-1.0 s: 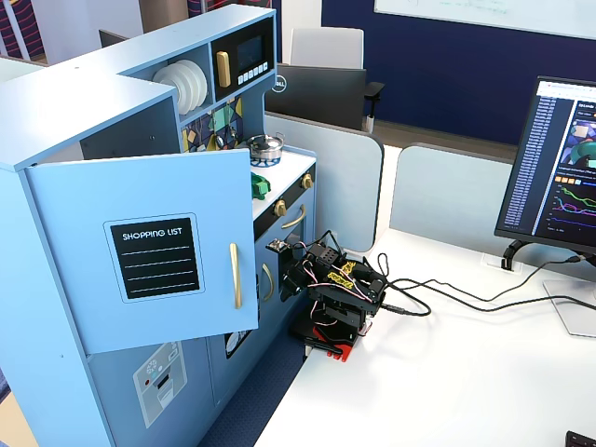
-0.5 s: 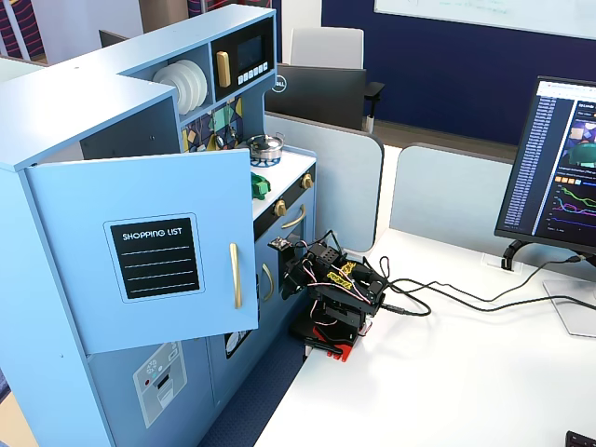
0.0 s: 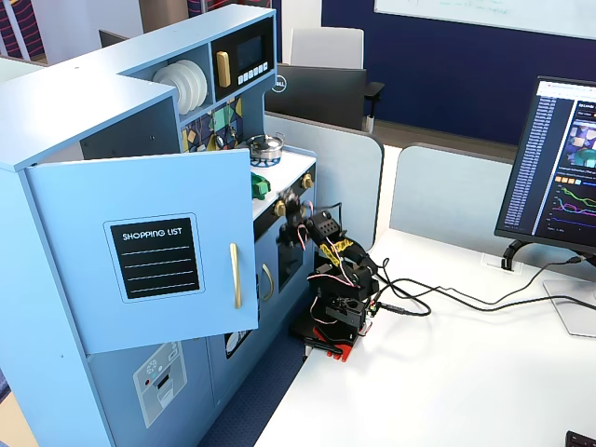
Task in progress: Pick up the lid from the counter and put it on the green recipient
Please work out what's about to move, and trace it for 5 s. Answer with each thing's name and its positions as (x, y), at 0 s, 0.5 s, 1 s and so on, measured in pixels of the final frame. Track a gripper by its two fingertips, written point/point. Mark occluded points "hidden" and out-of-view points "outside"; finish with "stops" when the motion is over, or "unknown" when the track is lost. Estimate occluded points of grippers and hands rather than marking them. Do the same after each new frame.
green lid: (250, 185) (250, 185) (250, 185) (250, 185) (249, 185) (247, 185) (241, 176) (233, 156) (209, 152) hidden hidden
black robot gripper: (277, 242)/(280, 241) (265, 198)/(268, 196) (252, 205)/(255, 203) (246, 199)/(250, 197) (240, 194)/(246, 189) (236, 192)/(242, 188) (234, 184)/(238, 181) (232, 163)/(235, 161) (221, 161)/(224, 158) (215, 172)/(218, 169) (215, 180)/(218, 177)

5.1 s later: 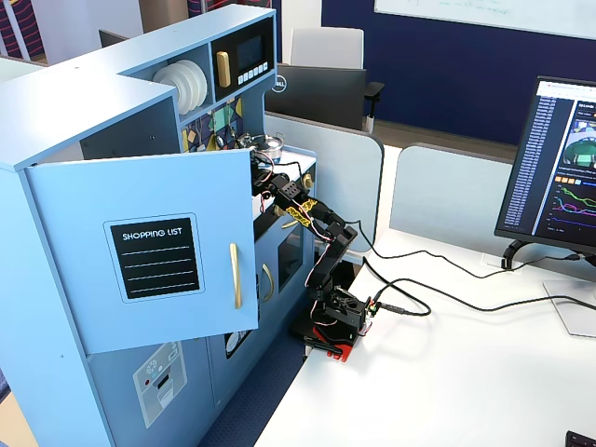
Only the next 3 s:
black robot gripper: (215, 182)/(219, 178) (231, 192)/(234, 189) (246, 203)/(249, 200) (262, 214)/(264, 210) (270, 249)/(271, 246) (277, 283)/(279, 281) (282, 304)/(284, 302)

